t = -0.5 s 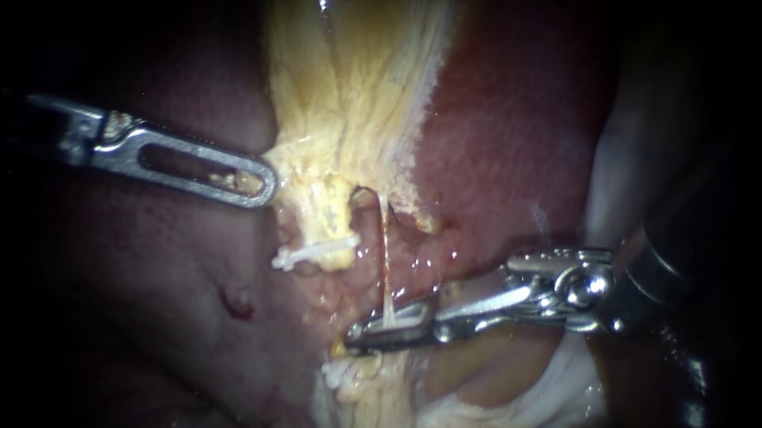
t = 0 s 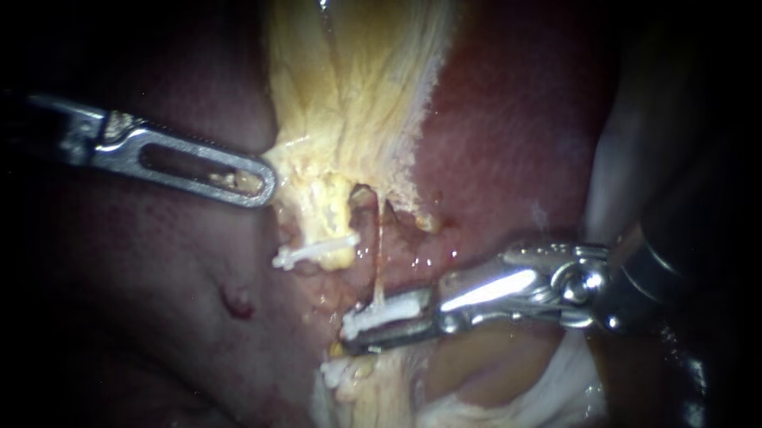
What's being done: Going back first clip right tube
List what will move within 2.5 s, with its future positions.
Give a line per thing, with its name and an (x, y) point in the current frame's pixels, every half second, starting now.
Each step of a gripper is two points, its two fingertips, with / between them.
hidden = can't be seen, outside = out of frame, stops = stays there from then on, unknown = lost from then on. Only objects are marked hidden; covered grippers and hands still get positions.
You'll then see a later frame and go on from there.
white surgical clip: (382, 316) (391, 309) (391, 307) (391, 306) (399, 302) (406, 301)
yellow gallbladder with clipped duct: (350, 117) (350, 117) (350, 117) (350, 117) (364, 116) (373, 114)
left gripper: (275, 184)/(272, 190) (275, 185)/(272, 191) (273, 184)/(269, 190) (271, 182)/(267, 188) (308, 194)/(304, 199) (343, 199)/(338, 203)
right gripper: (346, 323)/(342, 346) (364, 271)/(354, 327) (419, 232)/(416, 298) (456, 208)/(458, 281) (459, 209)/(463, 282) (461, 206)/(466, 281)

